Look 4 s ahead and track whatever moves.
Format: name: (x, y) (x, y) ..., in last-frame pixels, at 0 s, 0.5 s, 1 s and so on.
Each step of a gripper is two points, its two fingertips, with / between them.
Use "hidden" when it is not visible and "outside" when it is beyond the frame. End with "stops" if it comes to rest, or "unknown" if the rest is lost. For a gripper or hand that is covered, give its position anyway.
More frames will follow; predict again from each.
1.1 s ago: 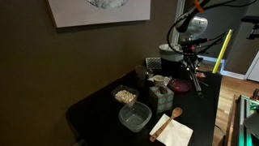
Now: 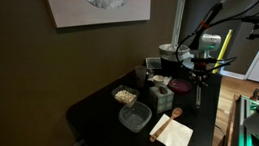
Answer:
gripper: (201, 87)/(197, 87) (201, 92)/(198, 91) (201, 94)/(197, 94) (202, 95)/(195, 94) (203, 90)/(189, 89) (205, 84)/(190, 85) (213, 59)/(200, 64) (208, 42)/(197, 47) (205, 41)/(195, 45)

